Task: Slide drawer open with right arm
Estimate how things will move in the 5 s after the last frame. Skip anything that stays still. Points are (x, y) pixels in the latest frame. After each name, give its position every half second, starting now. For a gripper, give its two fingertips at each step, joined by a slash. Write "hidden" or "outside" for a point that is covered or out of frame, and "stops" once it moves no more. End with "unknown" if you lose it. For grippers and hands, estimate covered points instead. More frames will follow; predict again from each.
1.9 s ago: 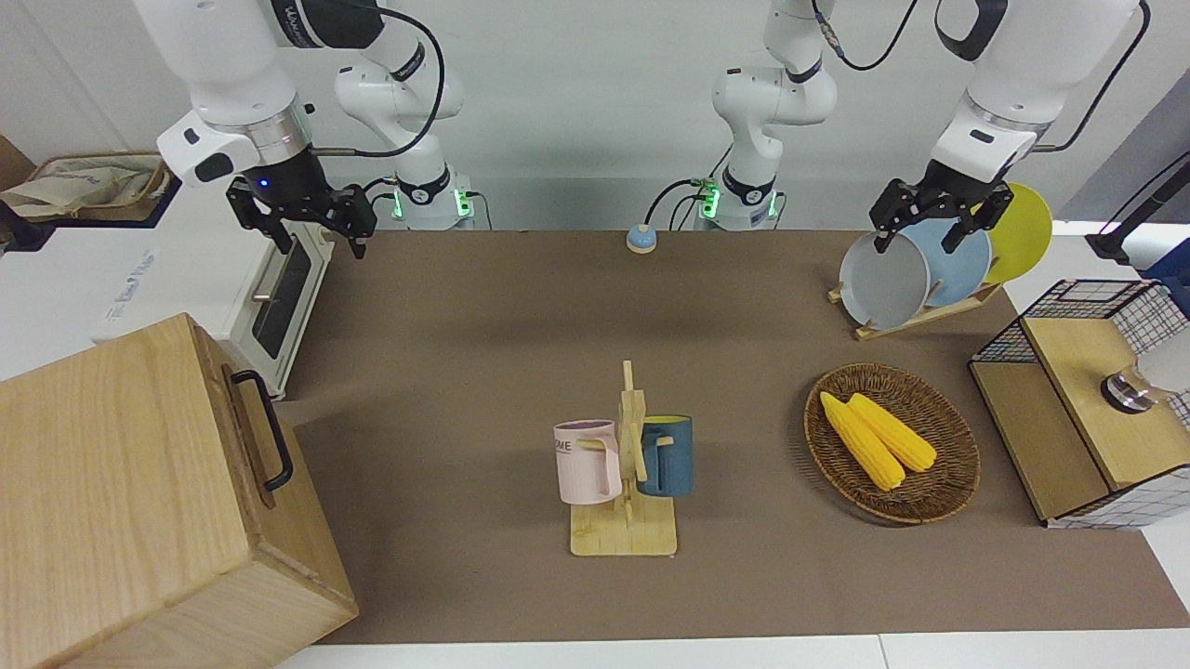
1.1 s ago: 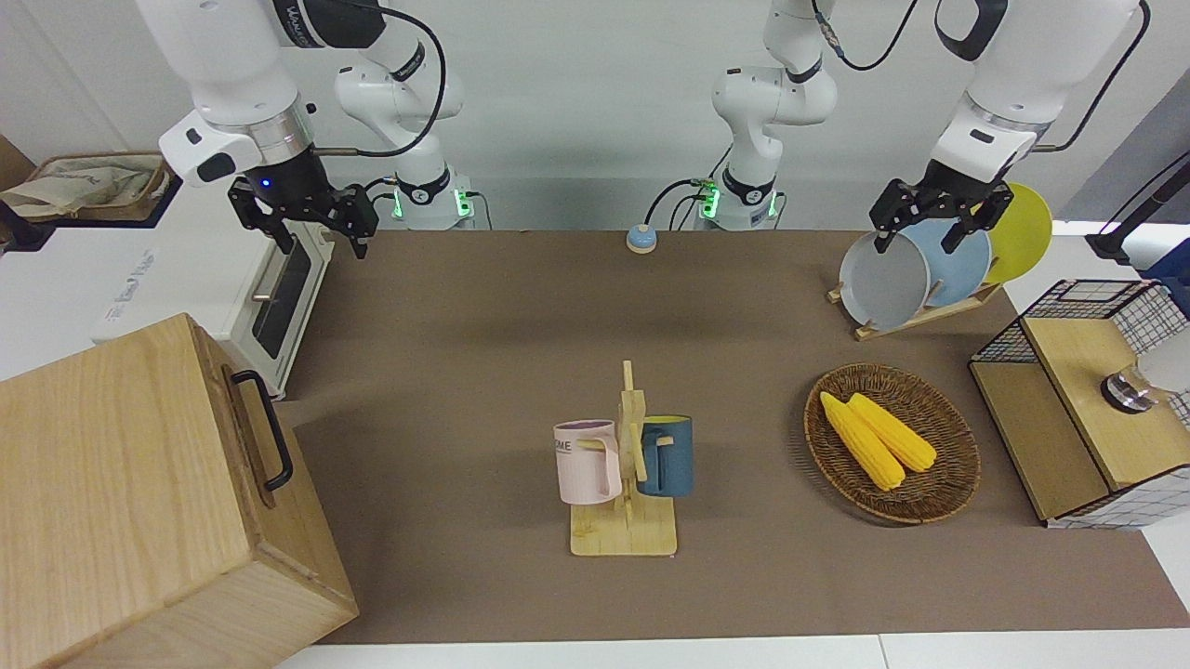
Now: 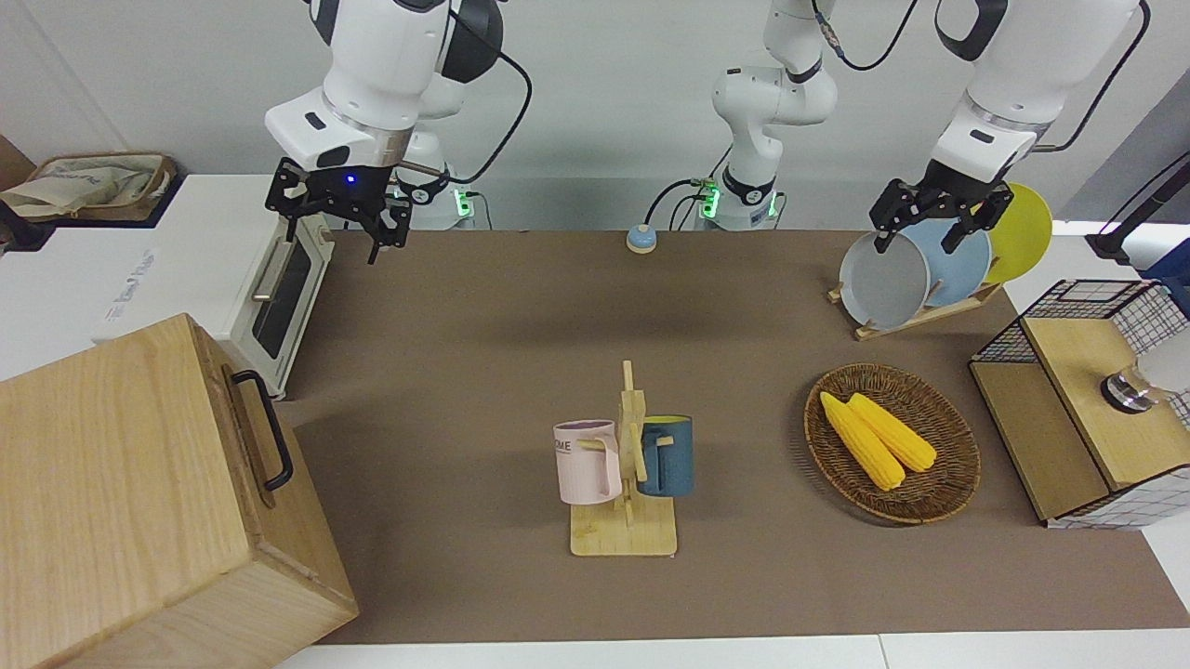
wooden drawer with black handle: (139, 498) (139, 498) (139, 498) (139, 498) (139, 498) (139, 498) (139, 498) (139, 498) (139, 498) (144, 496) (178, 480)
robot's right gripper: (294, 238)/(368, 259) (283, 266)/(351, 293) (273, 300)/(335, 327) (268, 341)/(319, 367) (264, 378)/(304, 401) (252, 397)/(288, 423) (247, 407)/(282, 435) (247, 410)/(278, 439) (248, 427)/(261, 438) (252, 433)/(259, 439) (296, 412)/(302, 418)

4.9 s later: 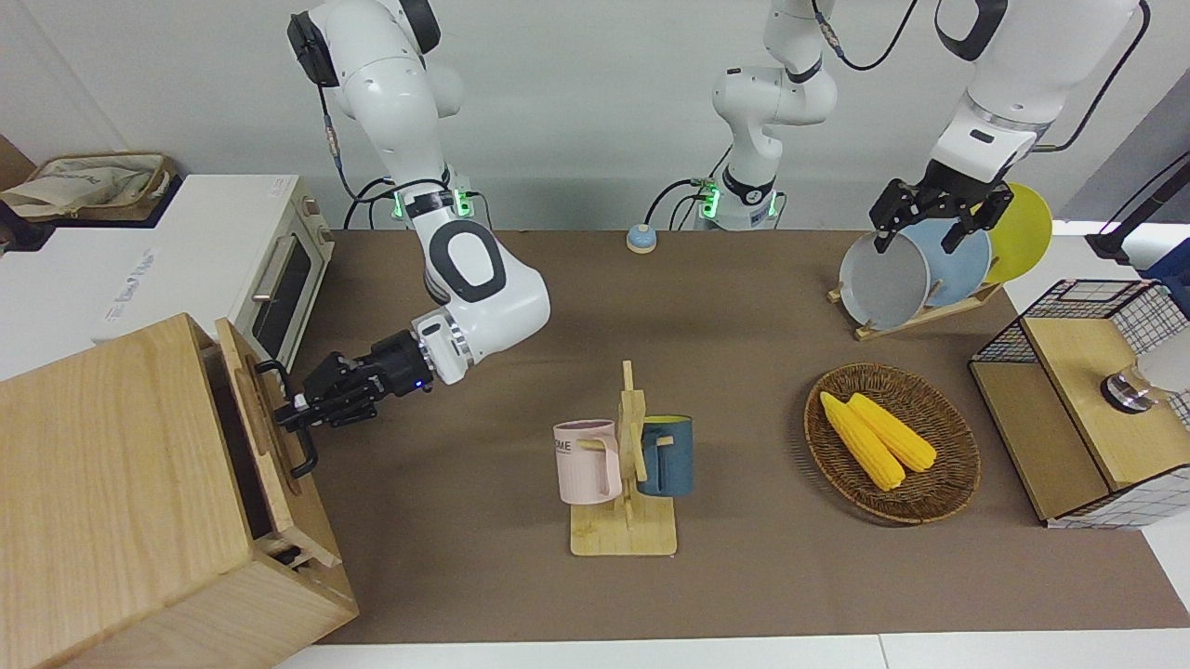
wooden drawer with black handle: (164, 487) (218, 461) (270, 436) (303, 421) (330, 408) stops
small green box: hidden hidden (299, 405) (334, 389) (362, 375) (368, 372) stops
robot's right gripper: (274, 422)/(281, 428) (339, 392)/(343, 398) (389, 366)/(393, 372) (425, 347)/(427, 354) (453, 331)/(456, 338) (458, 329)/(460, 336) (458, 314)/(464, 334) (470, 285)/(484, 327) (488, 270)/(512, 311) (487, 259)/(528, 293) (443, 248)/(504, 273)

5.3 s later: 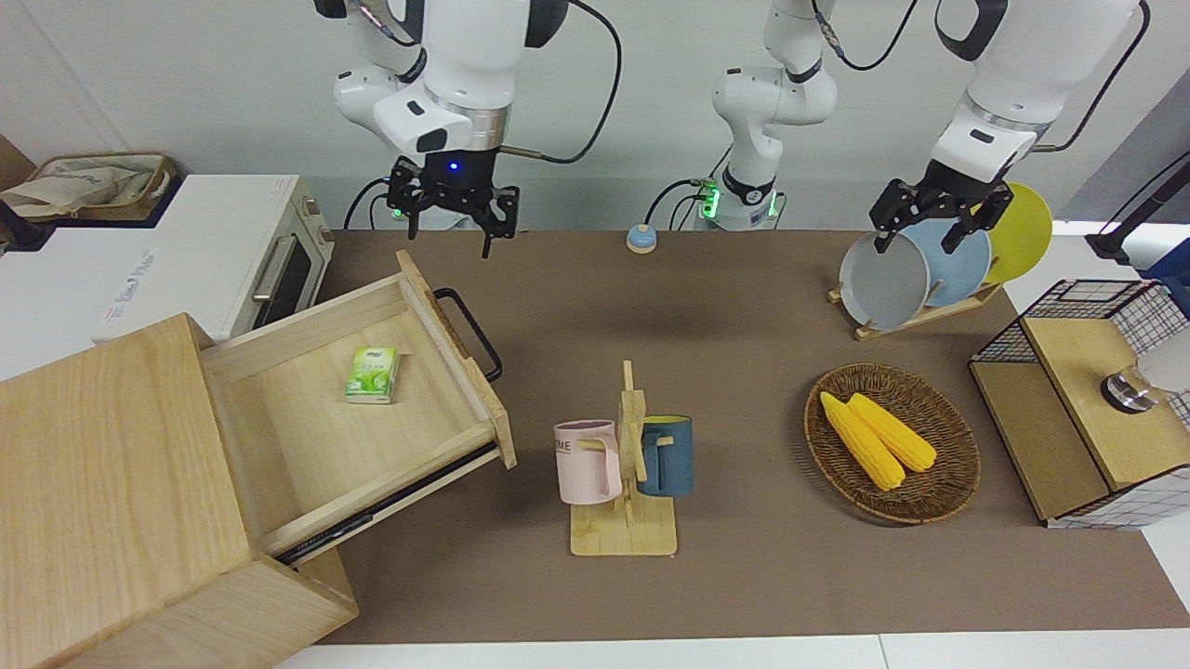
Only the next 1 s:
robot's right gripper: (419, 236)/(485, 254) (340, 236)/(411, 241) (304, 253)/(375, 248)

